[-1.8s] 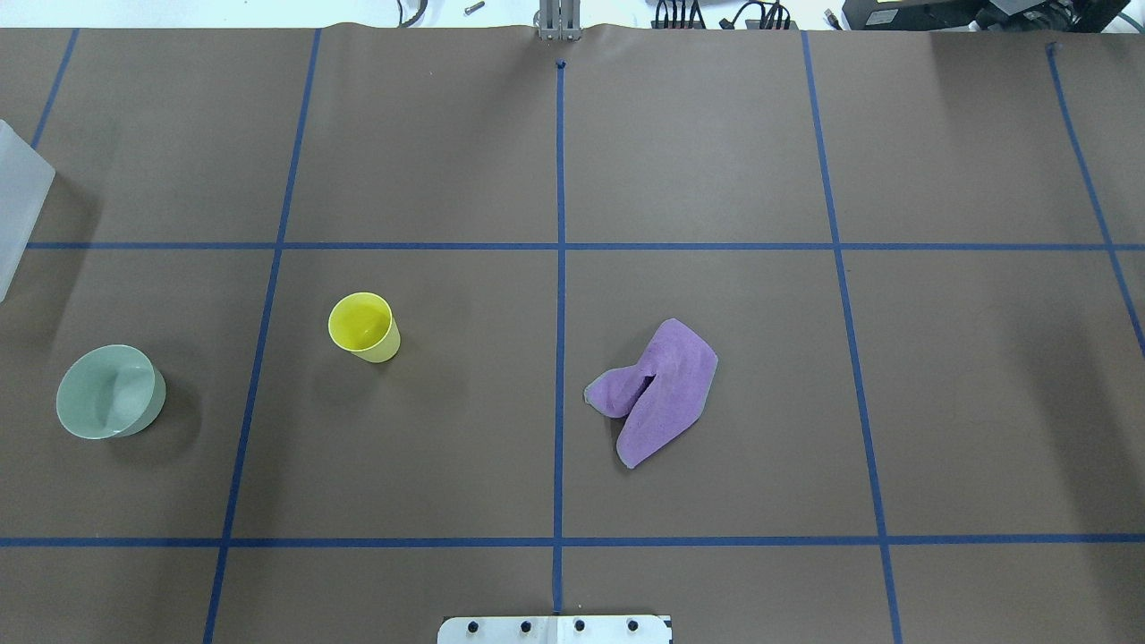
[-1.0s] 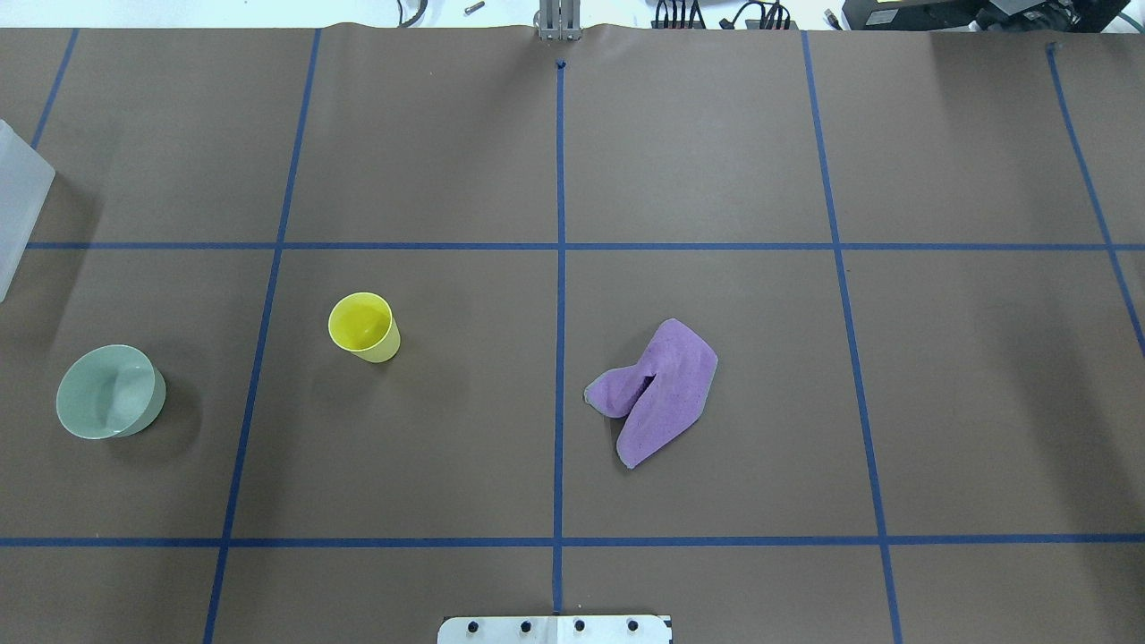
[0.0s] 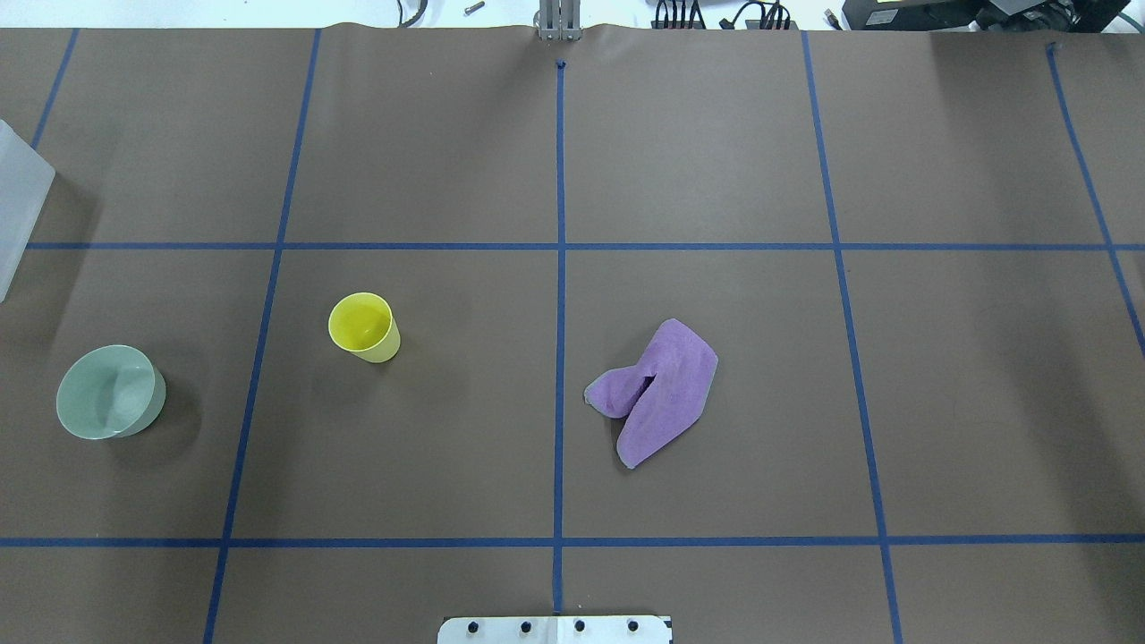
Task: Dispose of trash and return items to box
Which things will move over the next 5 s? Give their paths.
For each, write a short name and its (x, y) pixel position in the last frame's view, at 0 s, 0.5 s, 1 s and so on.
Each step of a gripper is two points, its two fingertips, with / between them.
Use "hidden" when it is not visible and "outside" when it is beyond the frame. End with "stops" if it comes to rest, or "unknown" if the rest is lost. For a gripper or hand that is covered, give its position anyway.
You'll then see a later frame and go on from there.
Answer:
pale green bowl: (111, 392) (111, 392) (111, 392) (111, 392) (122, 381) (63, 344) (27, 322) hidden hidden hidden hidden
robot's left gripper: outside outside (11, 352)/(72, 362) (62, 368)/(106, 378) (104, 368)/(106, 369) (66, 342)/(67, 343) outside outside outside outside outside
robot's right gripper: outside outside (1108, 278)/outside (1105, 278)/outside stops

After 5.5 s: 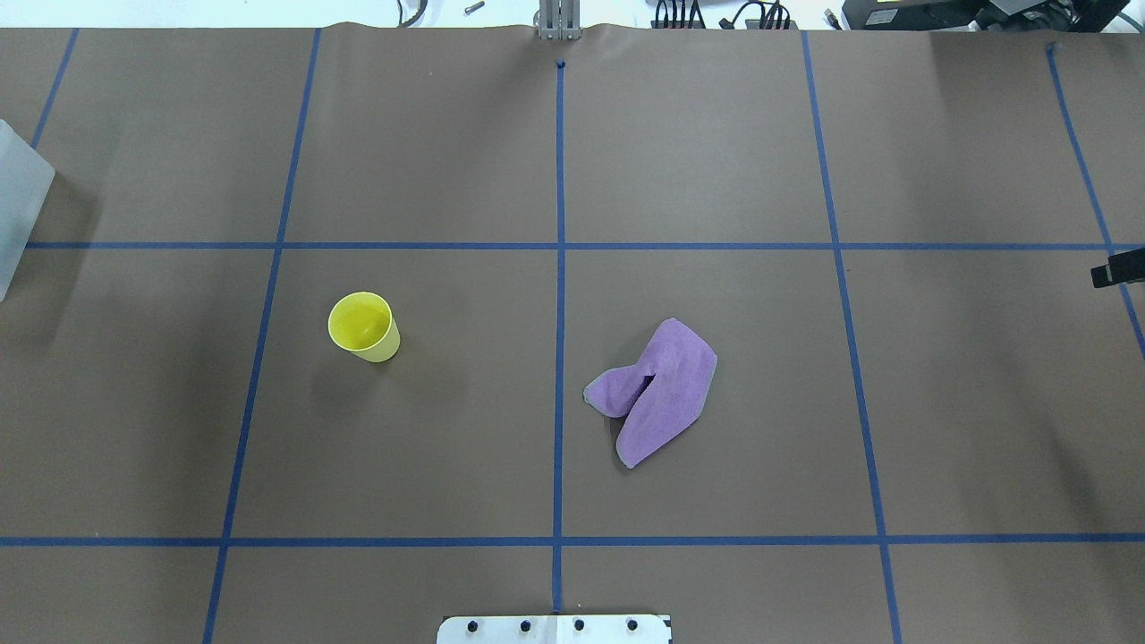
yellow cup: (363, 327) (363, 327) (363, 327) (363, 327) (363, 327) (363, 321) (346, 303) (174, 236) hidden hidden hidden
robot's left gripper: outside outside/(54, 147) (193, 246)/(262, 240) (275, 309)/(343, 308) (295, 320)/(360, 321) (343, 328)/(363, 328) (335, 310)/(337, 309) (167, 238)/(168, 238) outside outside outside

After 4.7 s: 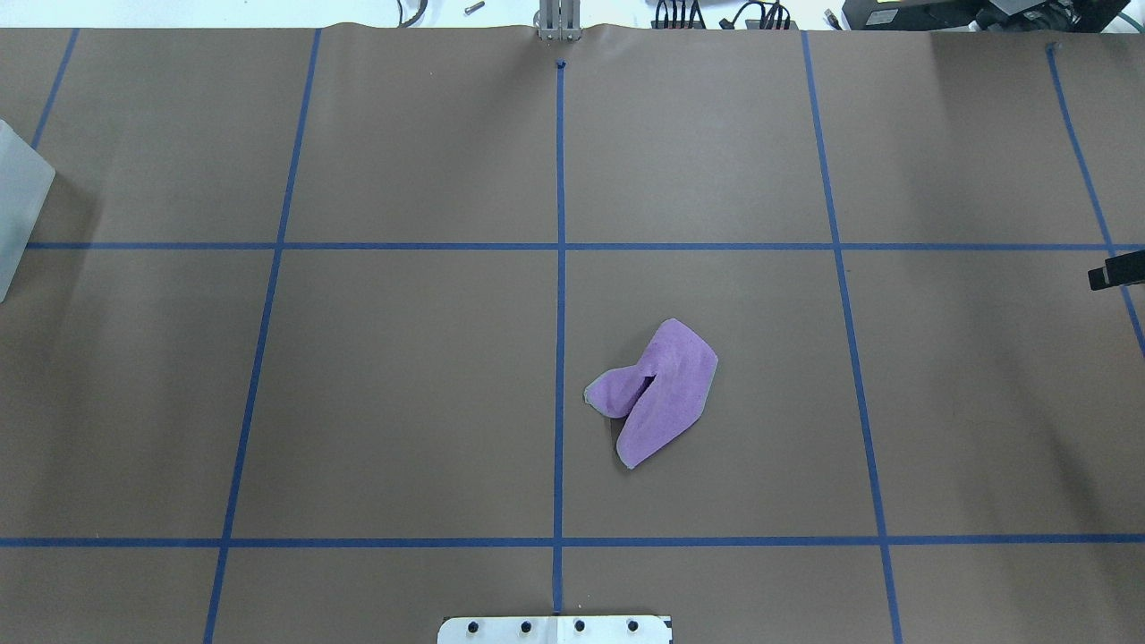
robot's right gripper: (1093, 281)/outside (1092, 280)/outside (1091, 279)/outside (1090, 278)/outside (1090, 279)/outside (1041, 258)/(1114, 257) (898, 249)/(972, 257) (723, 304)/(802, 315) (627, 335)/(701, 347) (622, 366)/(687, 373) (650, 369)/(655, 370)

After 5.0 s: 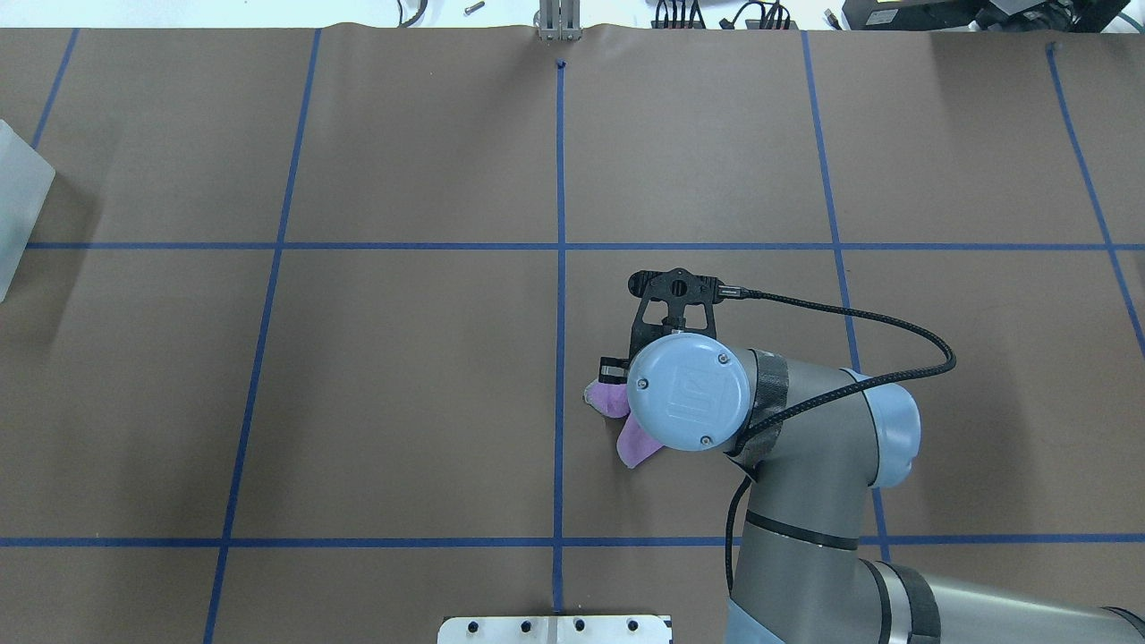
purple cloth: (657, 390) (767, 323) (878, 256) (1058, 245) hidden hidden hidden hidden hidden hidden hidden
robot's right gripper: (649, 370)/(656, 371) (688, 311)/(690, 311) (844, 214)/(847, 214) (1118, 194)/(1120, 193) outside outside outside outside outside outside outside

